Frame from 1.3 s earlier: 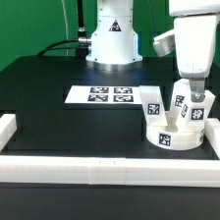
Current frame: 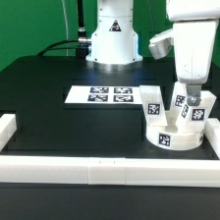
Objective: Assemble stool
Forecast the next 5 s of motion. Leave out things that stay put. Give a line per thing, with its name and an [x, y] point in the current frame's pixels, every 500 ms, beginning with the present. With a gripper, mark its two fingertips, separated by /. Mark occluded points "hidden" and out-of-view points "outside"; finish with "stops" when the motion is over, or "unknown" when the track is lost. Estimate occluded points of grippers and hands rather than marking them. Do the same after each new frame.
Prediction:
round white stool seat: [175, 133] [176, 133] [176, 133] [176, 133] [176, 133] [176, 133] [178, 133] [180, 134] stops
white stool leg: [196, 112] [196, 113] [195, 113] [195, 112] [195, 112] [195, 112] [195, 113] [196, 114] [195, 115] [193, 116] [190, 117]
white stool leg: [153, 106] [154, 106] [153, 106] [153, 106] [153, 106] [153, 106] [156, 105] [158, 105] stops
white stool leg: [182, 98] [183, 99] [183, 99] [183, 99] [183, 99] [183, 99] [189, 100] [195, 100] [195, 101] [197, 101] [200, 102]
gripper: [196, 103]/[197, 91] [195, 103]/[196, 91] [201, 96]/[199, 85] [198, 97]/[197, 86] [196, 103]/[195, 92] [193, 108]/[192, 96] [192, 105]/[192, 98] [190, 104]/[195, 98] [186, 104]/[198, 100] [184, 104]/[202, 100] [179, 104]/[201, 102]

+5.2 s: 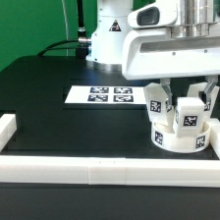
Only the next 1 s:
white stool leg: [189, 117] [186, 117] [185, 118]
gripper: [178, 104]/[200, 103] [174, 104]/[197, 104] [164, 104]/[207, 104]

